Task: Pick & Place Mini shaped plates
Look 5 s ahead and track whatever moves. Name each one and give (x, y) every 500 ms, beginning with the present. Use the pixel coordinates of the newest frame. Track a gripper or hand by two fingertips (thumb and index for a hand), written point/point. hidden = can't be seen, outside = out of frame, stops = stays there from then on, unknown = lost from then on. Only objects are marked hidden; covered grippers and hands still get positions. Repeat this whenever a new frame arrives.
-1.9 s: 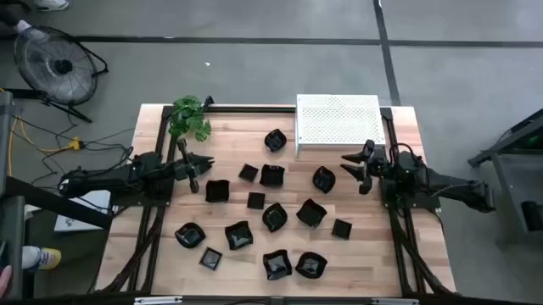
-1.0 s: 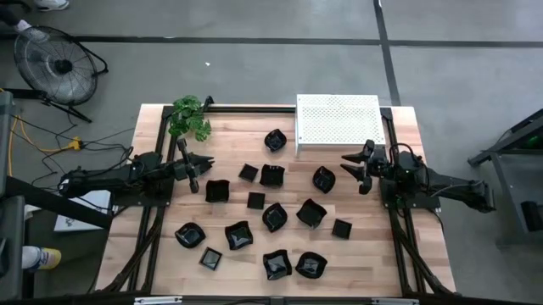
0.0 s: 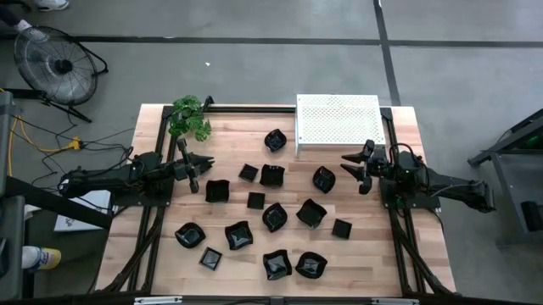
robot's right gripper: (340, 164)/(341, 157) (340, 164)/(341, 157) (342, 164)/(342, 160) (340, 162)/(344, 161) (329, 175)/(335, 176) (329, 185)/(335, 185) (330, 186)/(337, 186) (325, 186)/(332, 187) (325, 186)/(332, 187) (327, 186)/(329, 186) (321, 185)/(322, 185)

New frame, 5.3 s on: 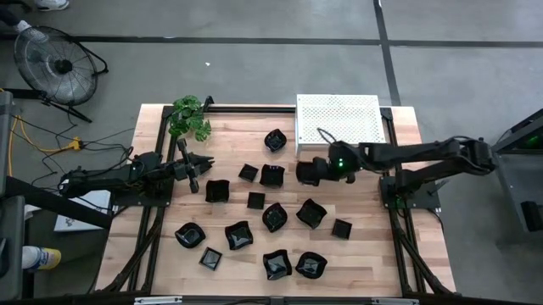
black rounded mini bowl: (307, 173) (317, 149) (344, 132) (361, 121) (367, 115) stops
robot's right gripper: (315, 176)/(315, 176) (325, 153)/(325, 153) (352, 136)/(352, 136) (372, 125)/(372, 125) (374, 119)/(374, 120) (374, 120)/(374, 120) (374, 121)/(376, 122) (373, 126)/(377, 127) (369, 149)/(374, 149) (369, 178)/(373, 177) (372, 196)/(377, 195)

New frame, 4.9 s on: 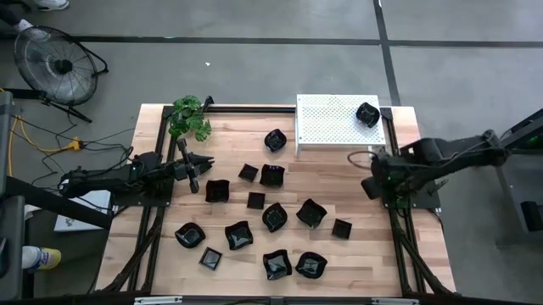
robot's right gripper: (373, 193)/(378, 191) (361, 215)/(366, 214) (347, 227)/(352, 225) (343, 218)/(346, 214) (345, 220)/(347, 215) (341, 220)/(344, 214) (338, 226)/(342, 216) (339, 224)/(341, 217) (338, 227)/(340, 223) stops

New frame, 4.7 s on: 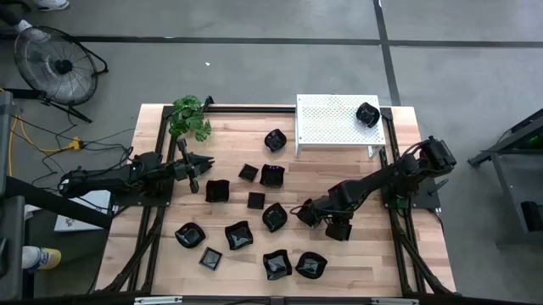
small black square plate: (341, 231) (341, 232) (341, 232) (338, 224) (330, 202) (323, 179) (332, 144) (339, 130) (339, 126) (339, 123) (339, 121)
robot's right gripper: (340, 224)/(341, 222) (340, 224)/(340, 222) (341, 225)/(341, 225) (344, 221)/(344, 221) (336, 207)/(336, 207) (331, 175)/(331, 175) (341, 144)/(341, 144) (347, 131)/(347, 131) (347, 123)/(347, 123) stops

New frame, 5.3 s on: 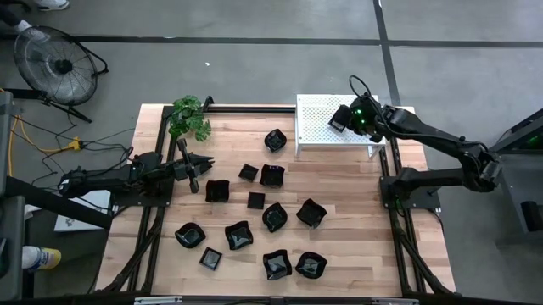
black wavy square dish: (311, 213) (311, 213) (311, 213) (311, 213) (311, 213) (311, 213) (311, 213) (311, 213) (311, 214) (309, 211) (309, 196)
robot's right gripper: (346, 124)/(346, 124) (344, 123)/(348, 125) (337, 131)/(341, 132) (330, 165)/(333, 163) (330, 198)/(333, 193) (318, 210)/(324, 203) (313, 209)/(317, 202) (314, 207)/(316, 205) (315, 206)/(315, 206) (315, 204)/(315, 204) (315, 189)/(315, 189)

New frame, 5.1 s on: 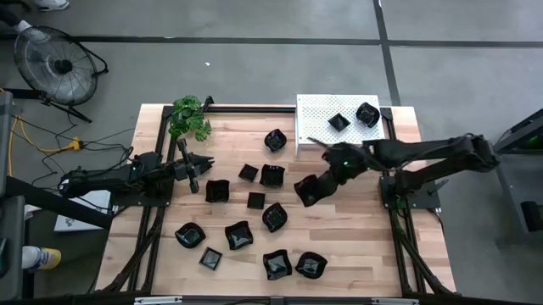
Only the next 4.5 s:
black wavy square dish: (309, 191) (315, 158) (314, 123) (310, 107) (311, 106) (313, 105) (314, 105) (315, 106) stops
human hand: outside outside outside (363, 303)/(382, 294) (363, 299)/(380, 279) (364, 291)/(380, 271) (364, 286)/(381, 266) stops
robot's right gripper: (317, 185)/(317, 185) (323, 154)/(323, 154) (323, 118)/(323, 118) (318, 107)/(318, 107) (324, 105)/(324, 105) (325, 105)/(325, 105) (322, 104)/(322, 104) (324, 106)/(324, 106) stops

